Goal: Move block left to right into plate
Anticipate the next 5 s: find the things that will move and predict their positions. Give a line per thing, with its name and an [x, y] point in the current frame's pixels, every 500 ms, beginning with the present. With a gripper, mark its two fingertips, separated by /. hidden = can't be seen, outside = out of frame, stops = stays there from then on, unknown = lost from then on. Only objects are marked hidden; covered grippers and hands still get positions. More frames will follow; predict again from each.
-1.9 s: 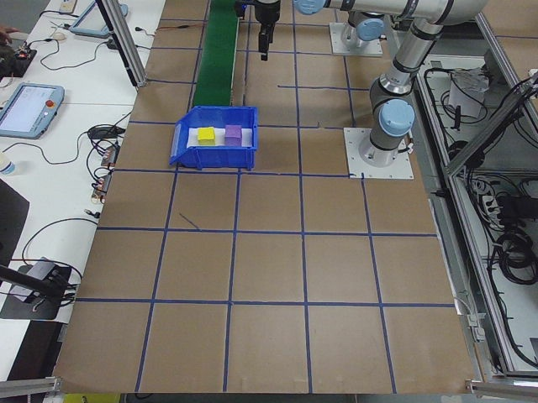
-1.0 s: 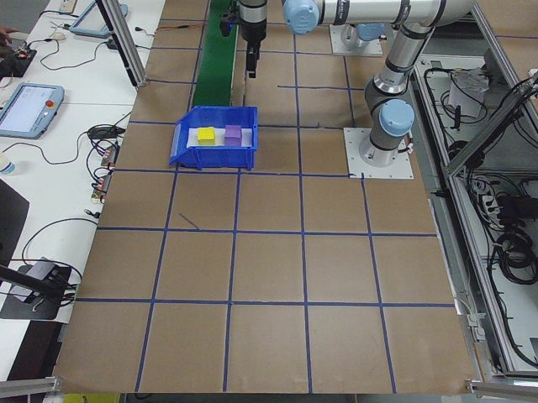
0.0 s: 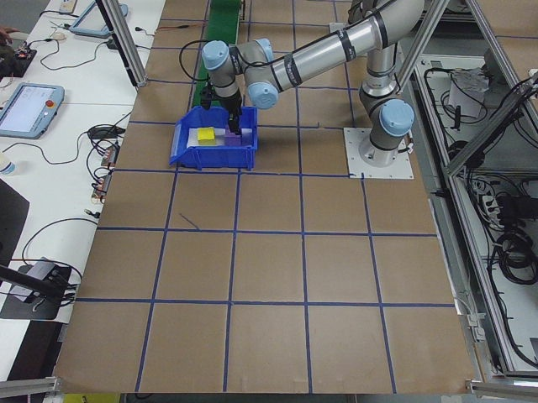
purple block: [233, 135] [233, 136] [232, 137] [231, 137] [230, 136] [230, 136] [230, 135] [229, 131] [222, 98] [216, 72] [214, 76]
right gripper: [236, 135]/[235, 127] [234, 139]/[233, 128] [231, 143]/[231, 130] [229, 143]/[229, 131] [228, 142]/[228, 131] [228, 141]/[228, 131] [230, 142]/[229, 131] [230, 138]/[230, 127] [224, 104]/[225, 94] [219, 77]/[220, 68] [215, 81]/[217, 72]

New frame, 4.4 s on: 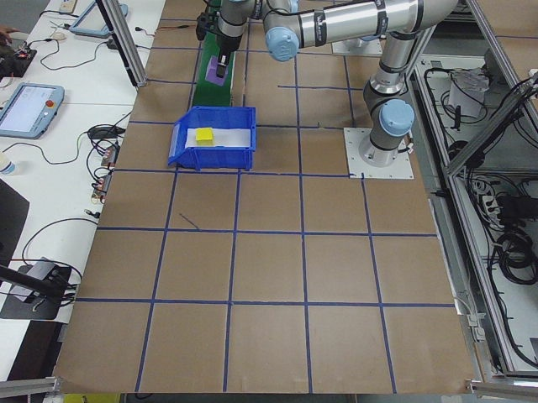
purple block: [216, 71] [214, 75] [212, 79] [210, 82] hidden hidden hidden [214, 59] [215, 56] [215, 53] hidden
yellow block: [204, 137] [204, 137] [204, 137] [204, 137] [204, 137] [204, 137] [204, 137] [204, 137] [204, 137] [204, 133] [207, 108]
right gripper: [219, 76]/[220, 67] [216, 80]/[217, 71] [213, 84]/[214, 74] [209, 91]/[211, 82] [204, 109]/[206, 100] [200, 128]/[201, 118] [200, 137]/[201, 126] [201, 143]/[202, 131] [202, 145]/[203, 133] [204, 139]/[204, 128] [206, 113]/[208, 103]

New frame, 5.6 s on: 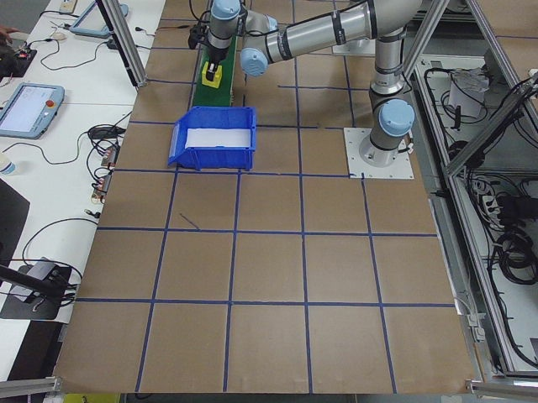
purple block: hidden hidden hidden hidden hidden [220, 19] [221, 17] [221, 13] [223, 8] [225, 3] hidden
yellow block: [212, 75] [215, 77] [219, 79] [220, 75] [220, 70] [221, 64] [221, 59] [222, 55] [223, 50] [223, 45] [224, 41]
right gripper: [209, 80]/[213, 71] [213, 80]/[216, 71] [217, 80]/[220, 71] [231, 78]/[234, 69] [249, 75]/[250, 66] [266, 72]/[266, 64] stops

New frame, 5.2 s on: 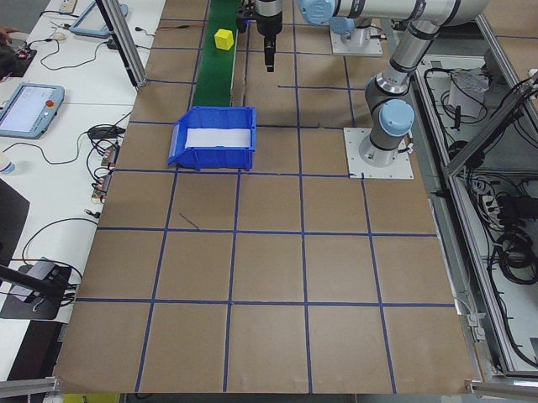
yellow block: [224, 39] [224, 35] [225, 31] [225, 27] [226, 23] [226, 18] [227, 15] [227, 13] [227, 12] hidden hidden

